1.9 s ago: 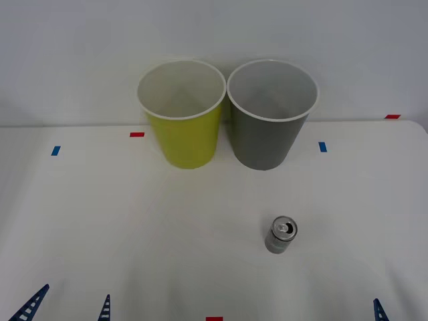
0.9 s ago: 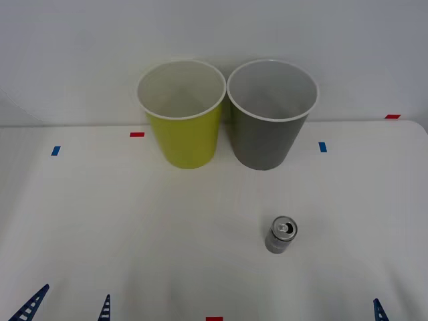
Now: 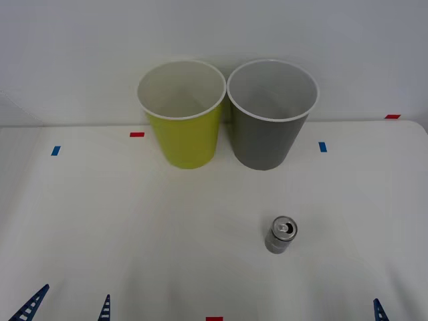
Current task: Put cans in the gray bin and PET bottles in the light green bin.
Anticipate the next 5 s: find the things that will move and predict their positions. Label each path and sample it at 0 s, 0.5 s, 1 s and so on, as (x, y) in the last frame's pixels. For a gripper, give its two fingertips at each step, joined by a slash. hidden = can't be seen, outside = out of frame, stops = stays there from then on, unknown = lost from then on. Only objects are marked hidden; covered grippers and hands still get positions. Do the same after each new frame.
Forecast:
robot's right gripper: (379, 302)/outside (379, 302)/outside (379, 302)/outside (379, 302)/outside (379, 302)/outside (379, 302)/outside (377, 302)/outside (350, 307)/(407, 296) (296, 294)/(344, 273) (273, 268)/(316, 247) (264, 251)/(307, 234)

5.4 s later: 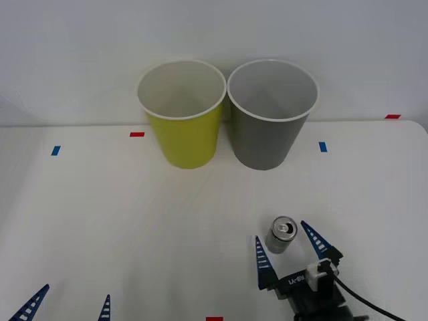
silver Pepsi can: (281, 235) (281, 235) (284, 233) (287, 226) (286, 209) (284, 177) (283, 134) (283, 95) (284, 61) (279, 54) (271, 71)
robot's right gripper: (258, 237)/(300, 222) (258, 224)/(299, 212) (276, 218)/(286, 215) (280, 213)/(283, 212) (277, 194)/(280, 194) (270, 152)/(273, 152) (275, 115)/(278, 114) (269, 68)/(272, 67) (275, 41)/(278, 40) (268, 34)/(270, 33) (261, 36)/(271, 34)

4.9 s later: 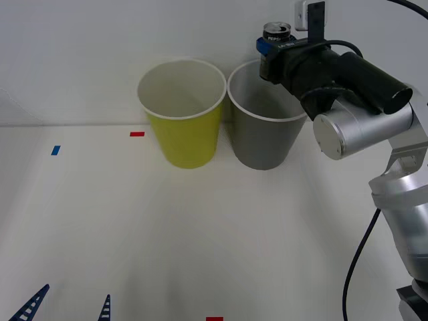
silver Pepsi can: (275, 52) (262, 121) hidden hidden hidden hidden hidden hidden hidden hidden hidden
robot's right gripper: (266, 35)/(268, 34) (245, 40)/(282, 32) (252, 30)/(292, 21) (288, 53)/(333, 41) (322, 115)/(369, 105) (325, 133)/(373, 122) (320, 140)/(370, 132) (321, 183)/(368, 180) (327, 219)/(374, 211) (341, 261)/(390, 249) (355, 291)/(409, 278)

